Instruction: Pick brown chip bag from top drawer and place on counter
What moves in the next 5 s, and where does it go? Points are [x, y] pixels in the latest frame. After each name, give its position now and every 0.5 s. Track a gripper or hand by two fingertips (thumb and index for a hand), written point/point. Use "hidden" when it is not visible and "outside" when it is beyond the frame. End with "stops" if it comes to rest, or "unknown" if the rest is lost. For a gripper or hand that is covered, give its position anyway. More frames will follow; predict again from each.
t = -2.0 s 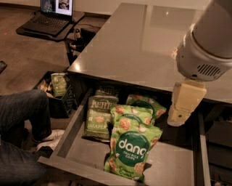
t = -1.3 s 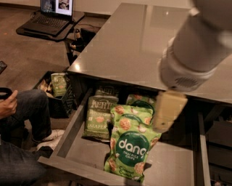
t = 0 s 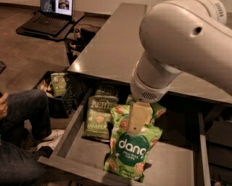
robot gripper: [133, 134]/[138, 83] [119, 134]/[125, 89] [112, 135]/[119, 93] [108, 135]/[115, 96] [104, 133]/[111, 96] [100, 131]/[107, 96] [97, 128]/[104, 96] [95, 127]/[102, 95] [94, 125]/[101, 95] [96, 126]/[102, 97] [97, 128]/[103, 102]
human hand: [7, 94]/[7, 104] outside outside [8, 95]/[7, 105] [12, 94]/[11, 103] [15, 93]/[14, 102] [19, 91]/[18, 100] [24, 91]/[23, 100] [29, 94]/[27, 104] [32, 97]/[29, 105] [30, 97]/[27, 104]

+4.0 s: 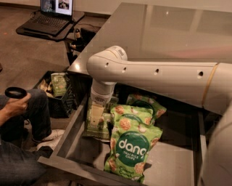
green jalapeno chip bag: [100, 118] [100, 118] [100, 118] [98, 124] [96, 129] [96, 128] [96, 129] [96, 130] [96, 129] [94, 126] [87, 120]
robot gripper: [94, 125]/[101, 95] [96, 126]/[102, 97] [97, 128]/[103, 102] [98, 124]/[101, 109] [99, 118]/[100, 115] [99, 118]/[100, 115] [100, 118]/[101, 116] [101, 120]/[102, 117] [101, 120]/[102, 117] [97, 117]/[99, 114] [90, 113]/[92, 110]
human hand: [29, 94]/[27, 104] [32, 97]/[29, 105] [30, 97]/[27, 104] [25, 95]/[24, 102] [19, 94]/[21, 100] outside outside outside outside outside outside

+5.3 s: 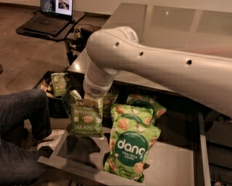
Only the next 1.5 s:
green jalapeno chip bag: [87, 114] [91, 104] [97, 95] [100, 91]
robot gripper: [89, 107]/[91, 104] [93, 95]/[95, 93] [98, 86]/[100, 83] [102, 81]/[103, 78]

